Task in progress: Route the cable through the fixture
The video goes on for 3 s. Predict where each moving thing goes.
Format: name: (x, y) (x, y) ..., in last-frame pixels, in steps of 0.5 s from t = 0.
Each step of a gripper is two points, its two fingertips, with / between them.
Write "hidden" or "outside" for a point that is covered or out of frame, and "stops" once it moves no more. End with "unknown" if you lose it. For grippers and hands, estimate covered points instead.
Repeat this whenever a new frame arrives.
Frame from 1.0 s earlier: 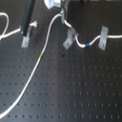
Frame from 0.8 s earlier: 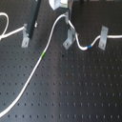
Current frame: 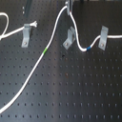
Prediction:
white cable with coloured tape marks: (56, 47) (56, 47) (55, 47) (56, 49) (57, 51) (55, 51) (53, 52)
robot gripper: (69, 15)/(71, 14) (68, 15)/(70, 15) (66, 16)/(69, 16) (67, 22)/(70, 22) (70, 29)/(72, 28) (67, 27)/(69, 27) (64, 30)/(67, 29)

